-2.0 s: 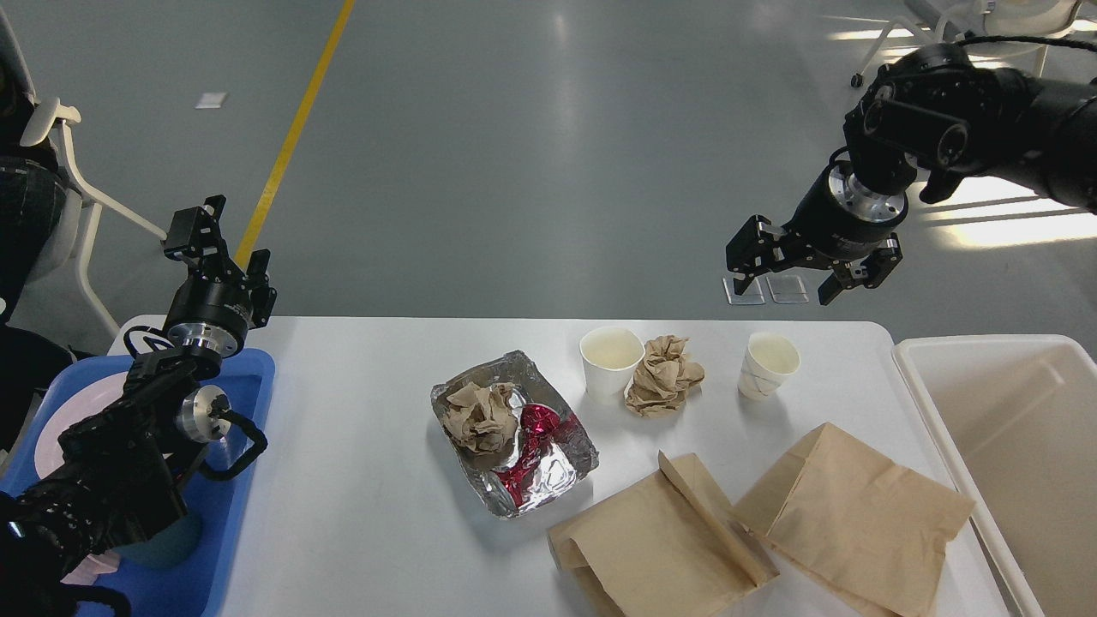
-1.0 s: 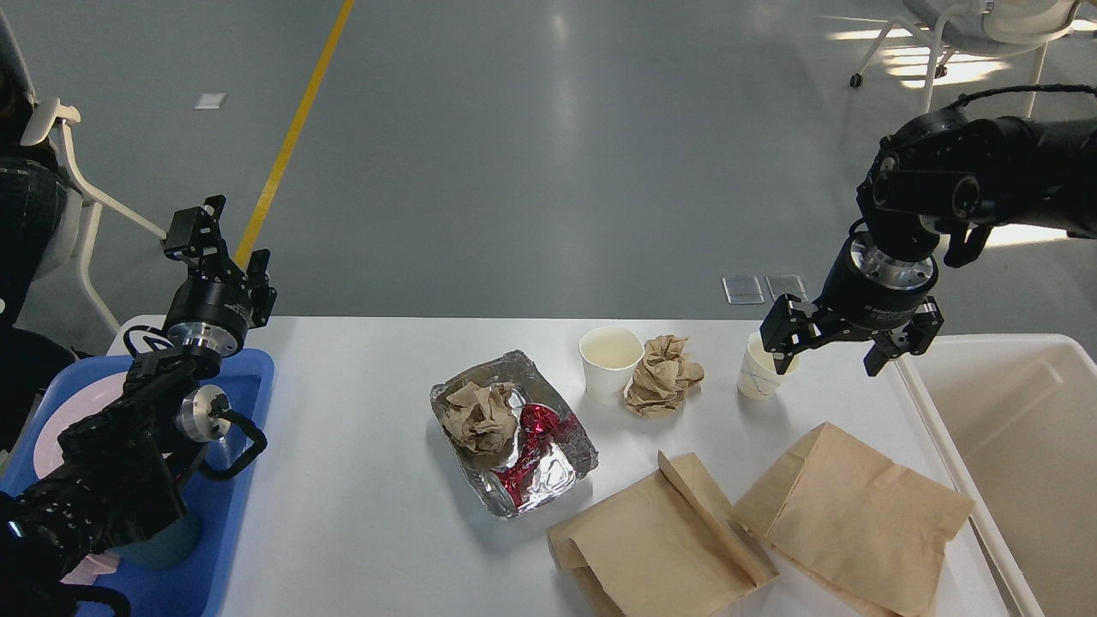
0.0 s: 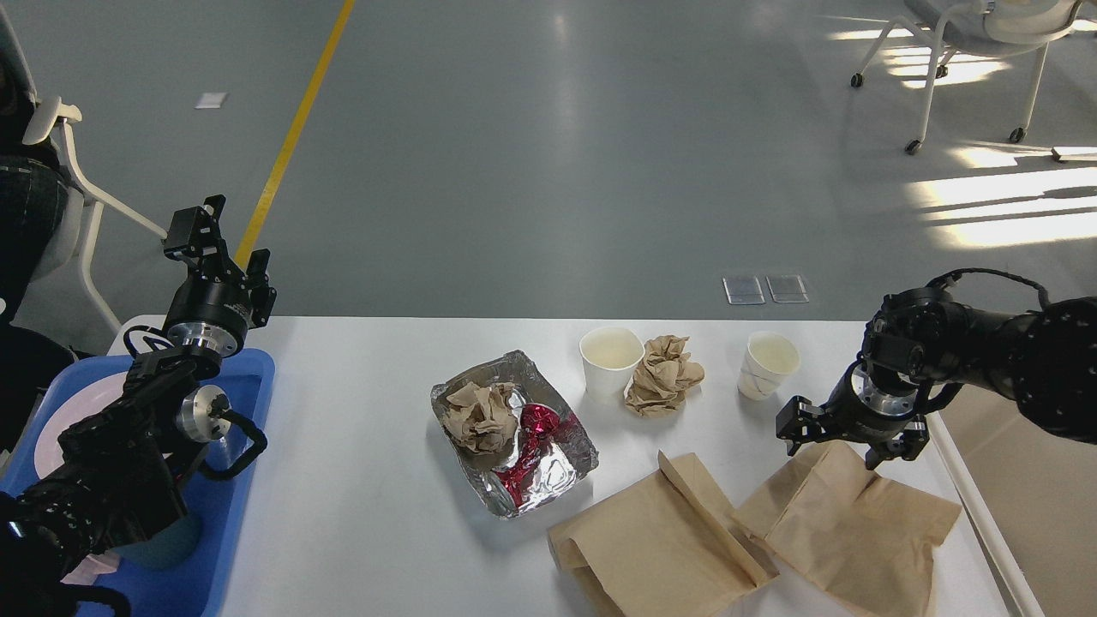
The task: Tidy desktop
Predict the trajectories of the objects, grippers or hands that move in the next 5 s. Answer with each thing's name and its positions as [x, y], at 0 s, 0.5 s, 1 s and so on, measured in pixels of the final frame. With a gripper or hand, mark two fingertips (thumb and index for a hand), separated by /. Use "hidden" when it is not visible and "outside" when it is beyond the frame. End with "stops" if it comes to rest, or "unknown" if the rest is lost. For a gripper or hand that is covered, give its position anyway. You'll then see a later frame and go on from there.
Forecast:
brown paper bag: [848, 530] [847, 540] [862, 545] [917, 389] [949, 223] [1017, 249] [1039, 393] [993, 459] [974, 468] stops
robot's right gripper: [791, 450]/[863, 462] [812, 471]/[830, 474] [848, 464]/[848, 464] [922, 318]/[922, 318] [961, 81]/[961, 81] [1081, 155]/[1081, 155] outside [1093, 273]/outside [844, 179]/[918, 205] [730, 244]/[817, 251] [743, 287]/[818, 305]

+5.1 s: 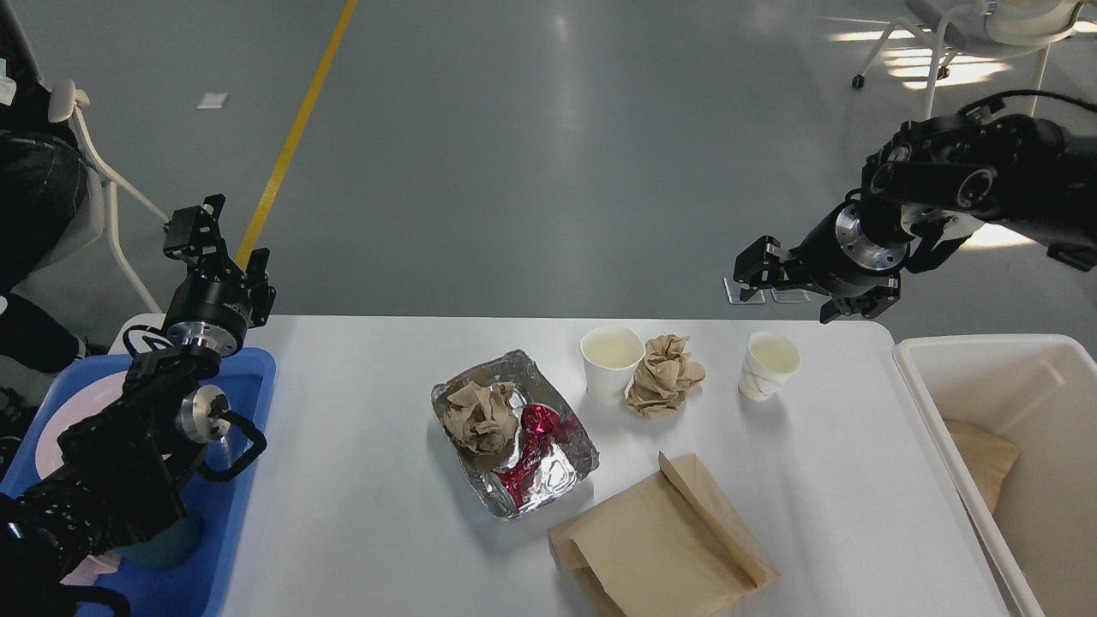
small white paper cup: [768, 365] [768, 365] [769, 366] [771, 368] [777, 337] [840, 289] [967, 330] [1092, 370] hidden hidden hidden
human hand: outside outside outside outside outside [10, 180]/[12, 197] [21, 176]/[24, 193] [31, 171]/[36, 188] [48, 159]/[52, 173] [77, 142]/[74, 158] [81, 139]/[78, 155]
robot's right gripper: [747, 296]/[818, 318] [792, 325]/[850, 361] [791, 349]/[832, 380] [803, 371]/[813, 379] [784, 370]/[784, 370] [855, 201]/[855, 201] [971, 194]/[971, 194] outside [1075, 416]/outside [957, 289]/[1013, 341] [770, 309]/[835, 348]

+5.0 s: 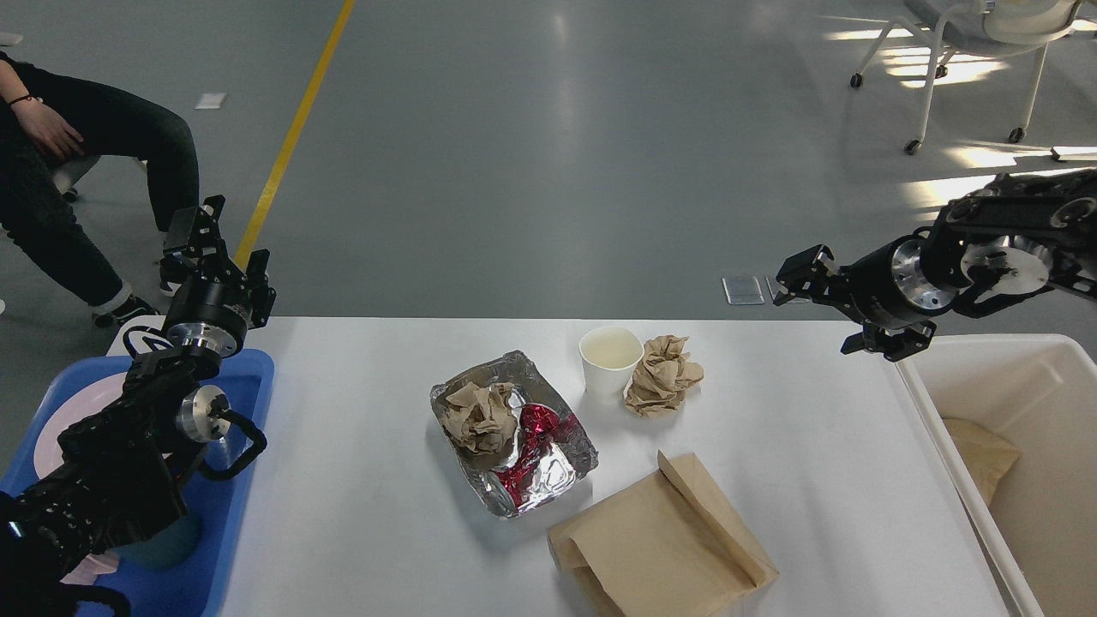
brown paper bag: [662, 545] [662, 545] [662, 545] [662, 545] [668, 543] [692, 529] [744, 451] [834, 351] [930, 351] [1026, 351] [1081, 404]
crumpled brown paper ball: [663, 377] [663, 377] [663, 377] [663, 377] [663, 377] [663, 377] [665, 372] [680, 358] [689, 359] [697, 360] [703, 360]
human hand: [82, 139]/[79, 154] [60, 152]/[60, 166] [23, 169]/[26, 185] stops
robot's right gripper: [772, 305]/[836, 346] [750, 294]/[833, 312] [719, 413]/[798, 422] [685, 499]/[756, 482] [704, 505]/[720, 501] [732, 499]/[732, 499] [817, 396]/[817, 396] [885, 311]/[885, 311] [937, 141]/[937, 141] outside outside

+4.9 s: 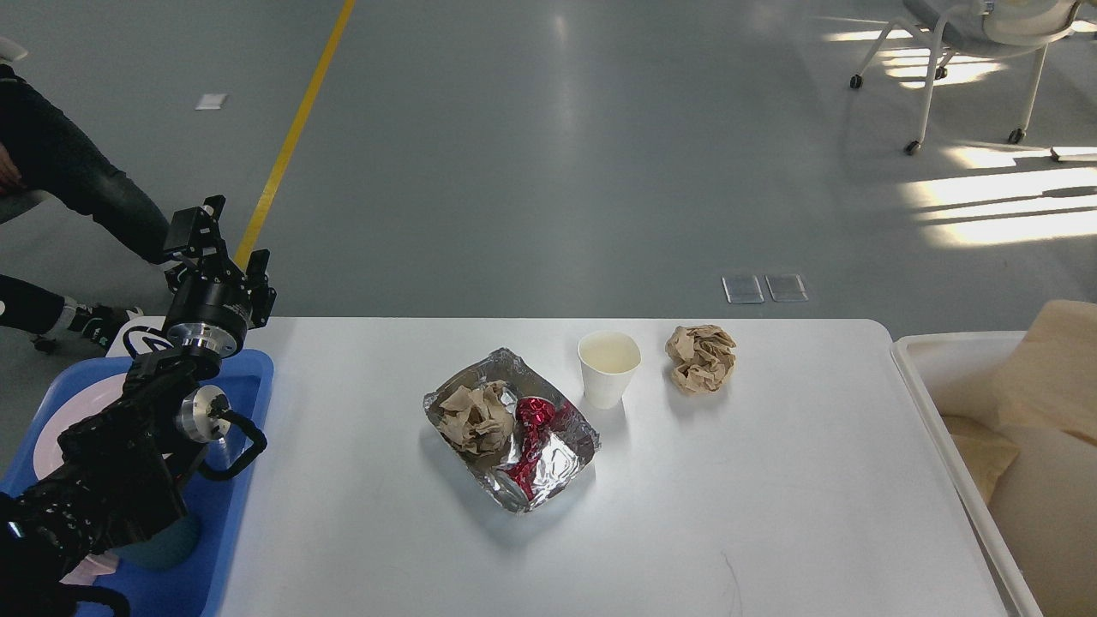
brown paper bag: [1090, 375] [1034, 549] [1020, 557] [1020, 557] [1020, 557] [1020, 557] [1020, 557] [1020, 557] hidden hidden [1020, 557]
foil tray: [513, 430] [513, 430] [513, 430] [513, 430] [513, 430] [513, 430] [513, 430] [513, 430] [512, 431] [507, 452] [516, 435]
crumpled brown napkin: [477, 420] [477, 420] [477, 420] [477, 420] [477, 420] [477, 420] [477, 420] [477, 420] [476, 420] [471, 446] [473, 439]
human hand: [19, 171]/[22, 187] [19, 171]/[22, 187] [19, 171]/[22, 187] [19, 171]/[22, 187] [19, 171]/[22, 187] [19, 171]/[22, 187] [19, 171]/[22, 187] [20, 171]/[23, 187] [24, 169]/[28, 185] [41, 158]/[43, 173] [69, 142]/[67, 158]
robot's right gripper: outside outside [848, 190]/[920, 218] [679, 223]/[765, 239] [654, 313]/[726, 343] [599, 404]/[663, 434] [565, 436]/[623, 470] [557, 459]/[612, 495] [576, 481]/[583, 486] [577, 485]/[577, 485] [599, 460]/[599, 460]

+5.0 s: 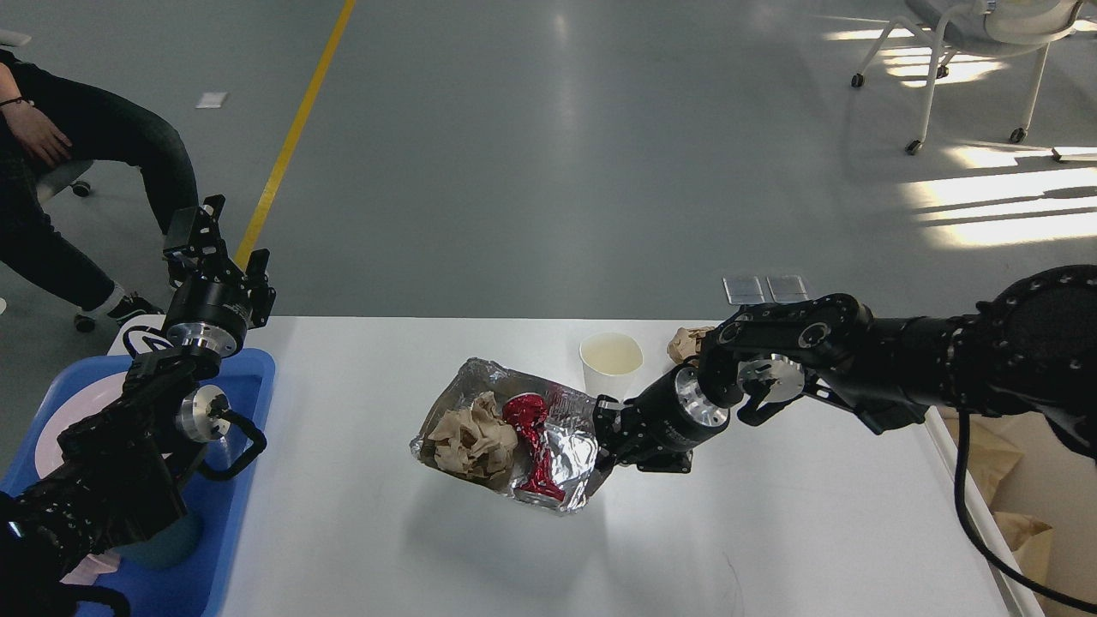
foil tray: [516, 435] [594, 317] [719, 264] [897, 313] [1032, 364] [1027, 474] [1011, 509] stops
crumpled brown napkin: [473, 439] [545, 322] [667, 261] [847, 304] [991, 345] [979, 464] hidden hidden hidden hidden hidden
crushed red can: [535, 444] [611, 327] [729, 275] [904, 325] [1044, 374] [1027, 475] [984, 499] stops
human hand: [69, 142]/[67, 158] [74, 139]/[73, 155] [77, 137]/[75, 153] [75, 139]/[74, 154] [75, 139]/[74, 154] [75, 139]/[74, 154] [66, 143]/[64, 158] [27, 165]/[30, 179] [3, 185]/[5, 195] [5, 178]/[7, 190] [8, 175]/[10, 188]
robot's right gripper: [599, 460]/[599, 460] [686, 335]/[686, 335] [805, 293]/[805, 293] [989, 366]/[989, 366] outside outside [989, 269]/[1054, 315] [749, 225]/[825, 243] [691, 290]/[769, 306] [634, 332]/[697, 359] [624, 352]/[681, 380]

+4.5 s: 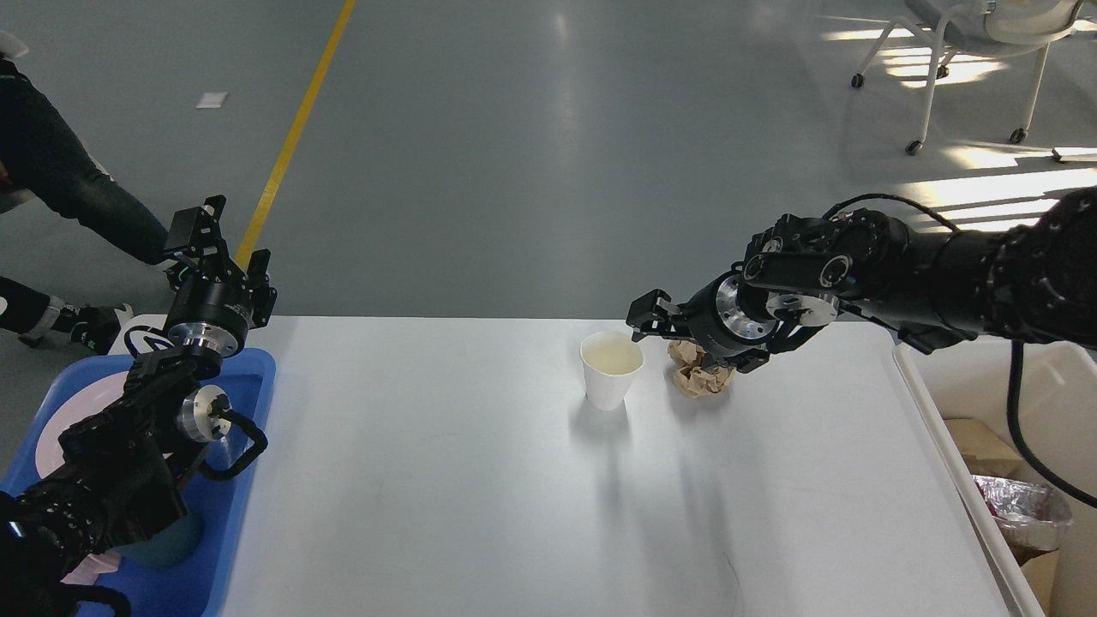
foil tray: [1011, 509] [1011, 509] [1011, 509] [1011, 508] [1011, 507] [1011, 507] [1010, 505] [1006, 502] [988, 494] stops
large white paper cup: [609, 368] [610, 370] [612, 372] [629, 352] [659, 303] [775, 192] [953, 319] [1058, 410] hidden hidden hidden
human hand: [5, 178]/[7, 190] [8, 175]/[10, 188] [10, 172]/[13, 185] [25, 156]/[27, 172] [43, 137]/[43, 152] [53, 122]/[53, 139] [46, 135]/[46, 152] [39, 151]/[41, 168] [51, 185]/[51, 201] [69, 204]/[69, 220] [77, 216]/[73, 232]
robot's right gripper: [635, 332]/[697, 359] [623, 352]/[681, 380] [647, 382]/[650, 384] [643, 387]/[643, 387] [692, 302]/[692, 302] [821, 182]/[821, 182] [1037, 347]/[1037, 347] [1070, 395]/outside [960, 275]/[1018, 322] [736, 195]/[807, 217] [677, 240]/[752, 257]

